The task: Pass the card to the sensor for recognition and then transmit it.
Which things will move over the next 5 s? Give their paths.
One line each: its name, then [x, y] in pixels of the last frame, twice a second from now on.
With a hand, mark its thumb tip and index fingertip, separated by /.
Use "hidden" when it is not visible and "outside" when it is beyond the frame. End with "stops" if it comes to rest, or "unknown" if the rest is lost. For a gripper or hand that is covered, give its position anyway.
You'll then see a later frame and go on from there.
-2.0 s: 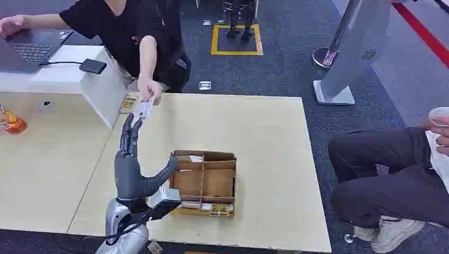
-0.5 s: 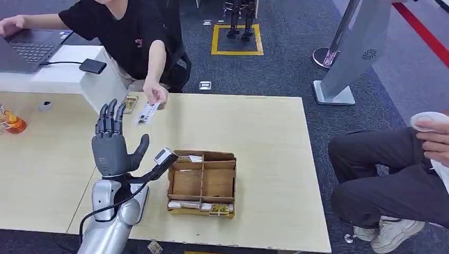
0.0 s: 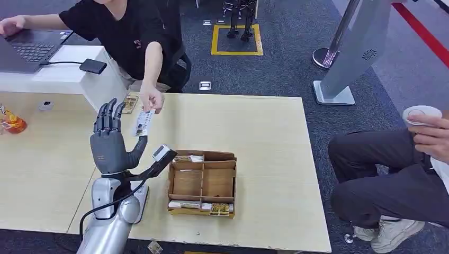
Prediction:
white ID card: [144, 122] [141, 118] [140, 121] [150, 136] [147, 143] [131, 151] [121, 184] [116, 198] [131, 196] [134, 196] [130, 197]
white handheld device: [422, 116] [426, 119] [436, 122] hidden hidden hidden hidden hidden hidden hidden hidden
robot hand: [144, 138]/[123, 104] [138, 128]/[136, 121] [135, 126]/[133, 121] [143, 139]/[138, 135] [139, 146]/[131, 143] [124, 154]/[115, 151] [112, 186]/[105, 182] [107, 198]/[102, 192] [122, 197]/[119, 189] [126, 197]/[124, 189] [122, 196]/[120, 189]
middle human hand: [147, 110]/[153, 110] [145, 112]/[151, 113] [142, 116]/[142, 123] [167, 115]/[173, 120] [176, 112]/[182, 117] stops
human hand on the right: [445, 112]/[408, 118] [447, 114]/[412, 122] [448, 118]/[421, 124] [448, 131]/[434, 137] [448, 141]/[442, 149] outside outside outside outside outside outside

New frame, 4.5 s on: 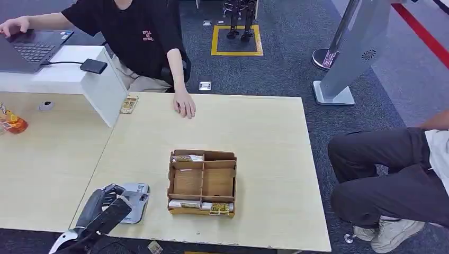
white ID card: [134, 196] [130, 197] [126, 198] [121, 200] [117, 203] [117, 195] [119, 184] [118, 156] [118, 124] [123, 96] [125, 82]
white handheld device: hidden hidden hidden hidden hidden hidden hidden hidden [415, 121] [383, 107] [371, 107]
robot hand: [126, 197]/[124, 189] [122, 196]/[120, 189] [118, 196]/[115, 189] [113, 199]/[110, 193] [108, 205]/[106, 199] [109, 200]/[106, 193] [111, 191]/[108, 184] [111, 163]/[108, 158] [114, 130]/[110, 126] [119, 102]/[115, 98] [118, 91]/[114, 84]
middle human hand: [177, 112]/[183, 116] [177, 112]/[183, 116] [177, 112]/[183, 116] [177, 112]/[184, 116] [177, 112]/[184, 116] [177, 112]/[184, 116] [177, 112]/[184, 116] [177, 112]/[184, 116] [177, 112]/[184, 116] [160, 96]/[166, 105] [134, 73]/[137, 87]
human hand on the right: outside outside outside outside outside outside outside outside [426, 116]/[400, 123] [398, 108]/[369, 111] [385, 108]/[356, 109]

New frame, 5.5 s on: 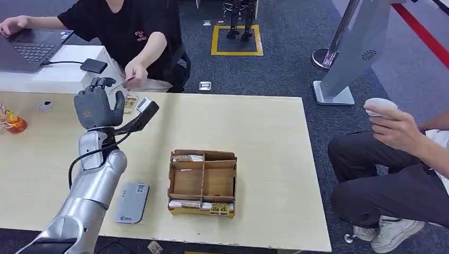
white ID card: [123, 83] [145, 97] [152, 98] [144, 100] [147, 106] [154, 109] [157, 109] [153, 103] [153, 105] [151, 107] [149, 108]
robot hand: [119, 93]/[114, 81] [143, 111]/[116, 97] [130, 132]/[130, 107] [135, 169]/[143, 123] [174, 202]/[170, 162] [191, 214]/[191, 190] [192, 220]/[199, 201] [187, 219]/[198, 200] [184, 213]/[195, 194] [180, 207]/[192, 188] [175, 201]/[189, 181]
middle human hand: [128, 77]/[126, 86] [148, 93]/[149, 100] [149, 97]/[155, 104] [142, 95]/[147, 101] [147, 102]/[150, 106] [151, 106]/[154, 110] [150, 102]/[154, 110] [146, 97]/[152, 104] stops

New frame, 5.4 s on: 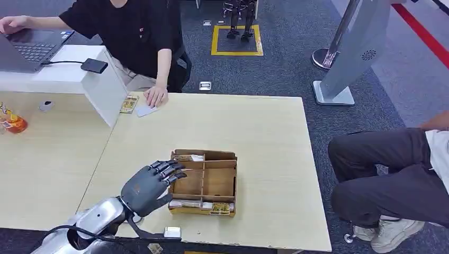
white ID card: [147, 109] [157, 104] [158, 105] [154, 106] stops
robot hand: [171, 196]/[186, 175] [162, 206]/[178, 182] [170, 217]/[185, 193] [183, 225]/[197, 199] [196, 220]/[208, 194] [198, 215]/[210, 189] [194, 213]/[207, 189] [186, 211]/[201, 190] [176, 209]/[192, 189] [170, 207]/[185, 187] [163, 211]/[180, 189]
middle human hand: [145, 95]/[149, 105] [146, 95]/[149, 105] [146, 96]/[149, 106] [146, 97]/[150, 108] [156, 110]/[165, 118] [168, 128]/[180, 133] [177, 145]/[188, 149] [181, 151]/[193, 154] [181, 128]/[196, 131] [182, 108]/[196, 110] [182, 108]/[196, 111]

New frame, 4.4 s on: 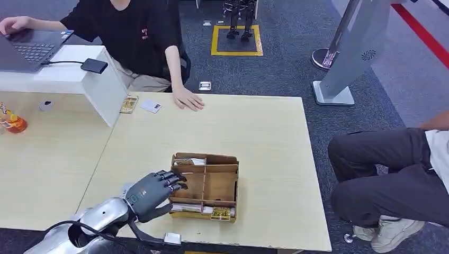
robot hand: [171, 206]/[187, 187] [165, 210]/[181, 188] [158, 214]/[175, 190] [163, 223]/[179, 197] [175, 235]/[189, 206] [187, 246]/[200, 215] [199, 238]/[210, 208] [210, 229]/[221, 201] [207, 223]/[218, 199] [204, 219]/[215, 197] [200, 218]/[213, 197]

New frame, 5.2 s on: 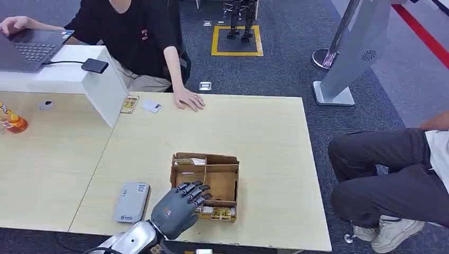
yellow printed card: [191, 208] [191, 208] [191, 208] [190, 205] [178, 179] [149, 136] [147, 119] [126, 95] [134, 91] [132, 95] [132, 94]
white handheld device: hidden hidden hidden hidden hidden hidden hidden [425, 103] [383, 104] [386, 108] [408, 112]
robot hand: [197, 217]/[211, 196] [195, 214]/[203, 202] [192, 212]/[195, 207] [188, 208]/[191, 203] [171, 175]/[175, 169] [138, 133]/[143, 126] [131, 120]/[134, 112] [111, 100]/[111, 92] [119, 97]/[119, 90] [122, 102]/[120, 94] [124, 104]/[119, 92]
middle human hand: [182, 108]/[196, 111] [182, 108]/[196, 111] [182, 108]/[196, 111] [182, 108]/[196, 111] [182, 108]/[196, 111] [183, 108]/[196, 111] [182, 107]/[194, 111] [180, 106]/[191, 110] [148, 90]/[152, 101] [139, 93]/[145, 97] [140, 93]/[144, 97]
human hand on the right: outside outside outside outside outside outside outside [437, 98]/[406, 105] [392, 98]/[366, 108] [394, 100]/[367, 111] [417, 98]/[384, 111]

